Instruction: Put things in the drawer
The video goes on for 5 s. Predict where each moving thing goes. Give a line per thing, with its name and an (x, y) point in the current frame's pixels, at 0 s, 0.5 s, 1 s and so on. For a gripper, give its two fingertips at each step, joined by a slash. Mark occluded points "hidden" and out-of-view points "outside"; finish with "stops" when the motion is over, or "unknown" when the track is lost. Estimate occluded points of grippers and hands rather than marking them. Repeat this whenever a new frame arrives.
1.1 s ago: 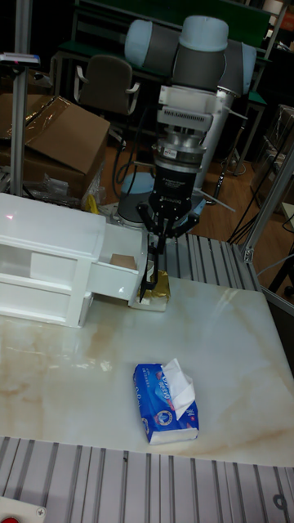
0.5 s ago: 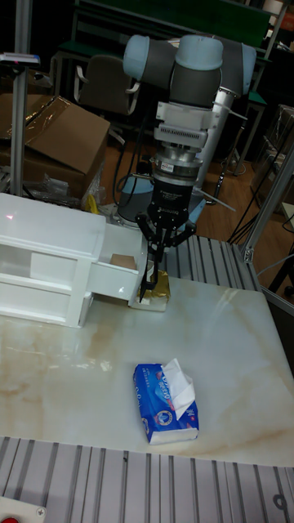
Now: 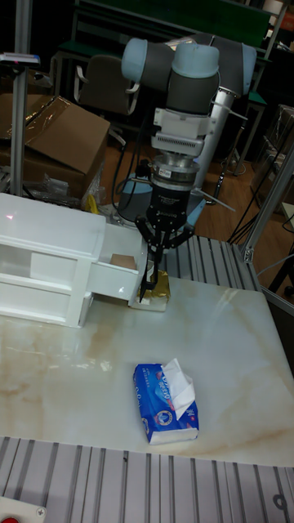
white plastic drawer with black handle: (96, 260) (95, 260) (94, 260) (89, 258) (81, 256) (74, 255) (66, 254) (59, 253) (55, 252) (53, 252) (45, 250)
black two-finger gripper: (154, 263)/(158, 263) (152, 262)/(155, 263) (148, 261)/(152, 261) (144, 258)/(147, 258) (136, 255)/(140, 255) (129, 252)/(133, 252) (122, 247)/(125, 248) (115, 244)/(118, 244) (112, 244)/(115, 244) (110, 244)/(114, 244) (103, 241)/(106, 242)

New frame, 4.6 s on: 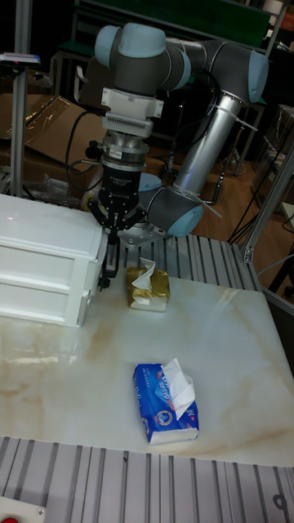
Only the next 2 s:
white plastic drawer with black handle: (52, 252) (43, 250) stops
black two-finger gripper: (110, 244)/(114, 245) (101, 241)/(104, 241) (102, 240)/(106, 241) (100, 231)/(103, 232) (93, 218)/(97, 219)

